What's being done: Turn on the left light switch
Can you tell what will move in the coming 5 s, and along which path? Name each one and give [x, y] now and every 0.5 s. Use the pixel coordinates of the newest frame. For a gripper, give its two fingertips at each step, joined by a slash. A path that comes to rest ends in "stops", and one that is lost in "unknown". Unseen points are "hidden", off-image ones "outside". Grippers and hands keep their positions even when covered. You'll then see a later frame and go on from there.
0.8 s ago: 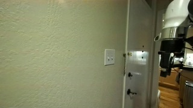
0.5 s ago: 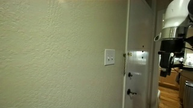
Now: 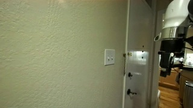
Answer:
gripper: [167, 75]/[163, 77] [163, 76]/[159, 78] [147, 72]/[142, 76] [143, 70]/[137, 73] [139, 68]/[134, 71] [129, 62]/[122, 64] [123, 61]/[116, 63] [117, 60]/[110, 61] [112, 61]/[108, 62] [110, 60]/[109, 60] [110, 59]/[109, 59]

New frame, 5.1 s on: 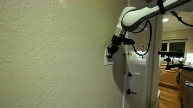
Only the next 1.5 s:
gripper: [110, 58]/[110, 58] [110, 58]/[110, 58] [120, 62]/[117, 63] [132, 68]/[127, 70]

